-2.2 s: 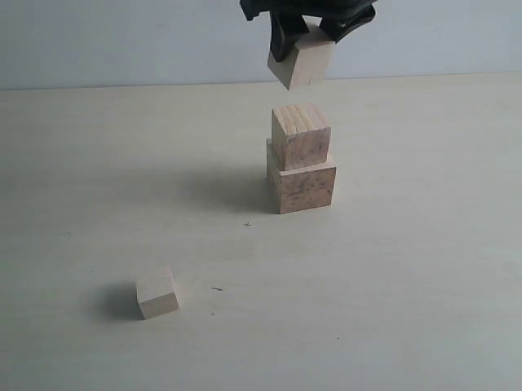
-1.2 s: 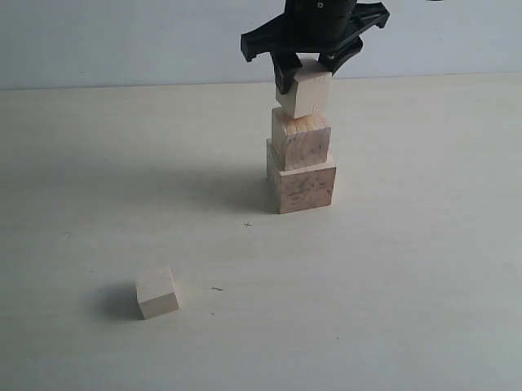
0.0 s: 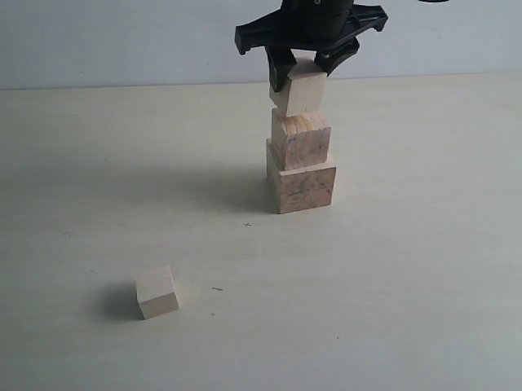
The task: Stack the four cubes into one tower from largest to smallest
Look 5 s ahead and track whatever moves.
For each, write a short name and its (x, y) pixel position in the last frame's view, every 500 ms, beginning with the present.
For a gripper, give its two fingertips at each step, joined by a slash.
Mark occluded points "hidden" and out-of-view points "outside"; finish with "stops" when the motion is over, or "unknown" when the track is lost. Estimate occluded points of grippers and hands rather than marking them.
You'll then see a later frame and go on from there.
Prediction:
medium pale wooden cube: (298, 87) (312, 92) (313, 93) (310, 102) (307, 101) (305, 100) (304, 100) stops
black robot gripper: (277, 89)/(322, 72) (291, 95)/(337, 75) (291, 95)/(338, 76) (288, 103)/(335, 85) (286, 102)/(332, 85) (284, 101)/(330, 85) (283, 102)/(329, 85) (282, 103)/(328, 87) (282, 104)/(328, 88) (276, 99)/(333, 86) (281, 41)/(342, 33)

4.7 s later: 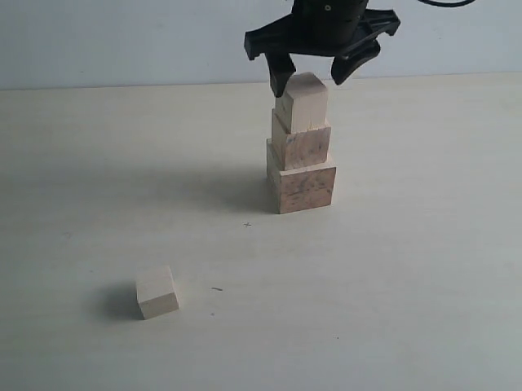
smallest wooden cube: (157, 292) (157, 292) (157, 292) (157, 292) (157, 292) (157, 292) hidden hidden hidden (150, 286) (150, 169)
black robot gripper: (277, 95)/(337, 81) (285, 5)/(346, 0) (262, 163)/(270, 159) (238, 294)/(204, 289) (215, 313)/(181, 302) (194, 325)/(165, 315) (180, 327)/(155, 318) (176, 327)/(153, 315) (177, 327)/(155, 311) (154, 318)/(153, 295) (133, 192)/(163, 157)

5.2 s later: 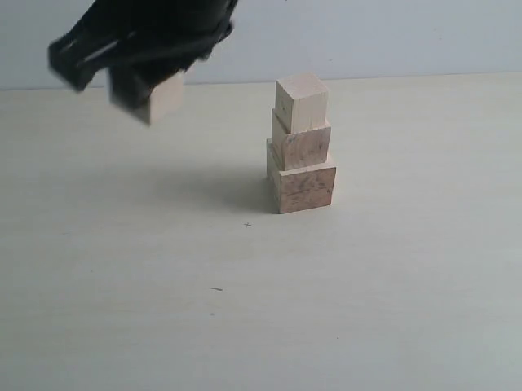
smallest wooden cube: (155, 95) (312, 17) (305, 52) (293, 64) (303, 59) (303, 60) (303, 70) (303, 66) (303, 62) (302, 61) (300, 67)
black robot gripper: (135, 114)/(173, 75) (291, 22)/(335, 2) (288, 59)/(329, 41) (277, 70)/(315, 54) (288, 67)/(325, 48) (289, 68)/(325, 49) (290, 78)/(325, 59) (289, 74)/(325, 55) (288, 70)/(324, 50) (288, 69)/(323, 50) (285, 75)/(321, 56)

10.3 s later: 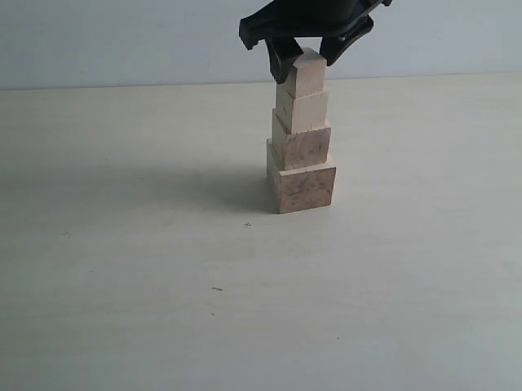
black robot gripper: (280, 81)/(327, 63) (290, 78)/(337, 56) (282, 79)/(330, 59) (289, 78)/(337, 57) (296, 78)/(343, 54) (304, 106)/(280, 97) (299, 131)/(278, 120) (299, 140)/(278, 129) (362, 164)/(342, 140) (424, 188)/(407, 150) outside

